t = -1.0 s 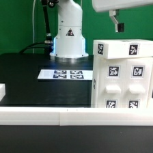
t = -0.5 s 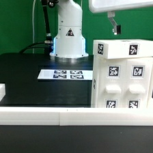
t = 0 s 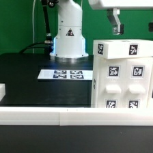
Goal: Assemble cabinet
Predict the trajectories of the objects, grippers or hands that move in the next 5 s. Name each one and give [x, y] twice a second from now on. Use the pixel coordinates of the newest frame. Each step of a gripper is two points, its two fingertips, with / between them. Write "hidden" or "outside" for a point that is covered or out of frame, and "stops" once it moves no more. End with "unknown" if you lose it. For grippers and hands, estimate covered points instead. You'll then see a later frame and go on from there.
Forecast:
gripper: [122, 33]/[150, 32] [131, 35]/[143, 34] [132, 36]/[132, 35] [140, 39]/[123, 37] [135, 46]/[116, 41] [129, 46]/[116, 42] [124, 46]/[118, 43] [119, 46]/[122, 44] [114, 44]/[128, 44] [112, 44]/[132, 45] [111, 44]/[137, 46]

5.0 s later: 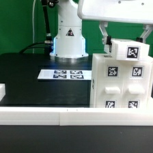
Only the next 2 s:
white cabinet top block: [126, 49] [126, 50] [126, 49] [128, 49] [129, 48]
white cabinet body with doors: [123, 86] [125, 85] [126, 85] [127, 84] [128, 83]
gripper: [111, 44]/[137, 46] [113, 44]/[140, 46] [117, 44]/[142, 46] [122, 44]/[141, 46] [127, 44]/[140, 46]

